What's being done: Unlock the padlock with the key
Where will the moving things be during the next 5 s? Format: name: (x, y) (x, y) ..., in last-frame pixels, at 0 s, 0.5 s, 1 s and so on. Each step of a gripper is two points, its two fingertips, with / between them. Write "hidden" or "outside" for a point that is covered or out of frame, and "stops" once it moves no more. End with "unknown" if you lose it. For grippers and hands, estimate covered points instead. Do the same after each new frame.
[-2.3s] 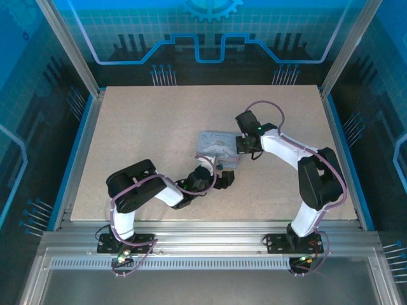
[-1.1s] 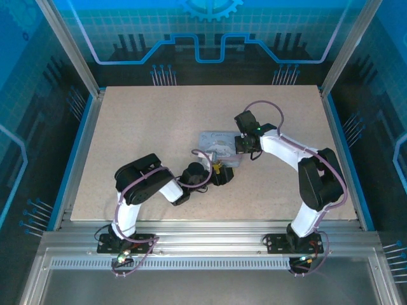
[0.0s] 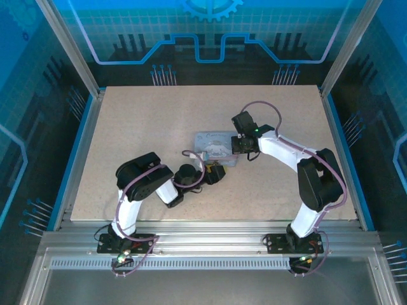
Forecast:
small silver key: hidden hidden hidden hidden hidden hidden hidden (249, 160) (246, 165) stops
robot's left gripper: (218, 167)/(225, 167) (219, 167)/(224, 167) (221, 167)/(227, 167) (219, 167)/(222, 167) (217, 167)/(221, 167) (216, 167)/(217, 166) (216, 167)/(217, 167) (216, 168)/(217, 167) (220, 167)/(221, 166) (222, 162)/(223, 162) (223, 161)/(224, 160)
robot's right gripper: (240, 147)/(240, 147) (239, 147)/(240, 147) (239, 147)/(240, 147) (239, 148)/(240, 148) (239, 149)/(239, 149) (239, 148)/(239, 148) (246, 151)/(247, 151) (253, 159)/(253, 159) (249, 167)/(249, 167) (246, 169)/(247, 169) (245, 162)/(245, 162)

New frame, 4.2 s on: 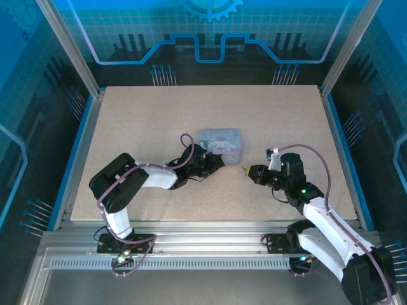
small silver key: (244, 168) (244, 166) (243, 163) (241, 162) (236, 164) (235, 164) (234, 163) (233, 162) stops
robot's left gripper: (222, 163)/(223, 162) (222, 162)/(223, 161) (223, 160)/(224, 160) (224, 158)/(225, 158) (225, 157)/(226, 156) (226, 157)/(227, 156) stops
robot's right gripper: (247, 170)/(247, 170) (246, 167)/(246, 168) (246, 160)/(246, 160) (245, 164)/(245, 165) (238, 165)/(238, 165) (237, 165)/(237, 165) (236, 165)/(236, 166) (234, 164)/(234, 164) (233, 163)/(233, 163) stops

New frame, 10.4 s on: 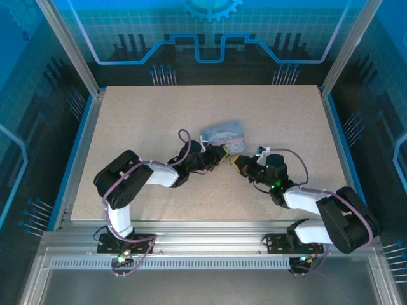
robot's left gripper: (227, 153)/(227, 152) (227, 153)/(227, 152) (227, 153)/(228, 152) (227, 153)/(228, 152) (226, 152)/(227, 151) (226, 152)/(227, 151) (226, 152)/(226, 151) (226, 152)/(226, 150) (224, 157)/(224, 156) (222, 161)/(223, 160) (222, 160)/(223, 159)
robot's right gripper: (233, 159)/(233, 159) (233, 160)/(233, 160) (232, 160)/(232, 161) (233, 159)/(233, 160) (231, 158)/(231, 159) (231, 158)/(231, 158) (231, 158)/(231, 158) (229, 155)/(229, 156) (227, 159)/(228, 161) (241, 162)/(244, 165) (234, 171)/(240, 170)

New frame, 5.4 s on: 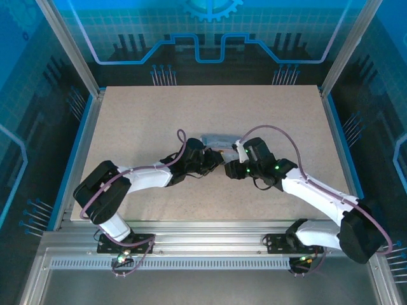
robot's left gripper: (222, 161)/(223, 160) (222, 160)/(223, 159) (222, 160)/(223, 159) (221, 160)/(222, 159) (221, 159)/(222, 158) (222, 159)/(223, 158) (220, 159)/(221, 158) (218, 163)/(219, 162) (216, 169)/(219, 166) (212, 171)/(216, 166) (207, 168)/(211, 162)
robot's right gripper: (226, 168)/(234, 166) (222, 167)/(229, 164) (221, 167)/(228, 164) (222, 165)/(222, 165) (220, 166)/(226, 163) (220, 167)/(227, 164) (223, 165)/(223, 165) (222, 169)/(222, 168) (222, 174)/(222, 174) (222, 175)/(222, 175) (220, 177)/(220, 177)

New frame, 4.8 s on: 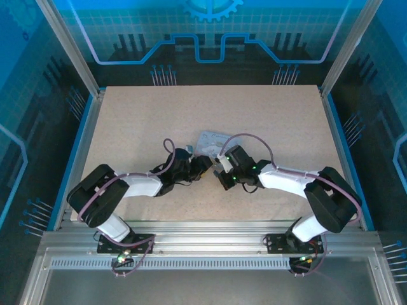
light blue tin box: (218, 150) (218, 150) (218, 150) (218, 150) (218, 150) (216, 150) (215, 149) (214, 149) (212, 147) (212, 146) (213, 144)
small padlock: (216, 173) (216, 172) (215, 172) (215, 171) (215, 171) (214, 170) (212, 169) (209, 167) (207, 165) (204, 163) (202, 165)
robot's left gripper: (208, 168)/(212, 163) (204, 167)/(209, 161) (201, 157)/(206, 151) (195, 162)/(201, 156) (185, 179)/(193, 173) (183, 187)/(191, 181) stops
robot's right gripper: (221, 178)/(221, 178) (221, 177)/(221, 177) (221, 177)/(221, 177) (220, 176)/(221, 176) (221, 175)/(221, 175) (220, 173)/(220, 173) (217, 171)/(218, 171) (215, 169)/(215, 169) (212, 167)/(212, 167) (209, 163)/(209, 163) (203, 160)/(203, 160)

